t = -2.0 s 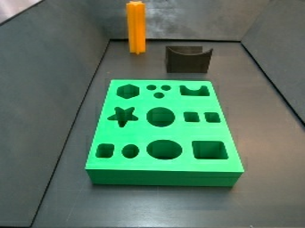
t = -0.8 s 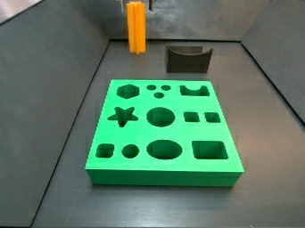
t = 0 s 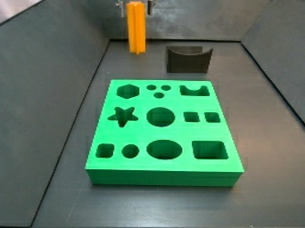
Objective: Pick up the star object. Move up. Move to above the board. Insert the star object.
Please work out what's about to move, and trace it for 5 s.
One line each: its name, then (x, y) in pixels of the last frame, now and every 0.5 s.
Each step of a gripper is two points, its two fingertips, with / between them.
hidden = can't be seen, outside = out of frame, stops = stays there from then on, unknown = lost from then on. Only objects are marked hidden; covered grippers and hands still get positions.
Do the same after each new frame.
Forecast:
orange star peg: (137, 28) (137, 28) (135, 27) (137, 26) (138, 24) (138, 11) (143, 5) (145, 2) (147, 3) (149, 4) (150, 6)
gripper: (149, 15)/(125, 17) (149, 19)/(126, 21) (143, 20)/(133, 21) (145, 19)/(135, 20) (147, 17)/(136, 18) (147, 0)/(136, 1) outside outside outside outside outside

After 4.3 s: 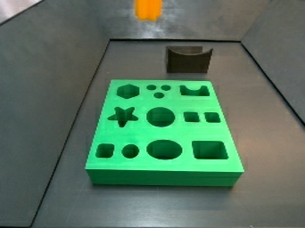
orange star peg: (148, 3) (149, 5) (150, 7) (151, 12) (150, 28) (149, 42) (144, 50) (136, 58) (126, 65) (124, 71) (122, 74)
gripper: outside outside outside outside outside (161, 33)/(135, 28) (156, 43)/(133, 36) (143, 56)/(122, 48) (131, 64)/(111, 54) (131, 70)/(111, 61) (129, 72)/(109, 63)

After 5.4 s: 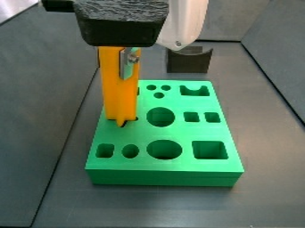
orange star peg: (120, 77) (120, 77) (120, 78) (121, 80) (124, 87) (123, 95) (124, 94) (127, 94) (129, 93) (126, 96) (123, 98)
green board with shaped holes: (163, 129) (163, 129) (163, 129) (163, 129) (163, 129) (162, 129) (163, 129) (164, 127) (166, 125) (164, 122) (163, 121)
gripper: (127, 76)/(107, 67) (126, 77)/(107, 67) (127, 77)/(107, 67) (130, 77)/(111, 68) (130, 85)/(112, 75) (129, 92)/(112, 82) (130, 92)/(113, 82) (131, 93)/(114, 83) (135, 91)/(119, 81) (128, 96)/(112, 87) (130, 96)/(112, 89)

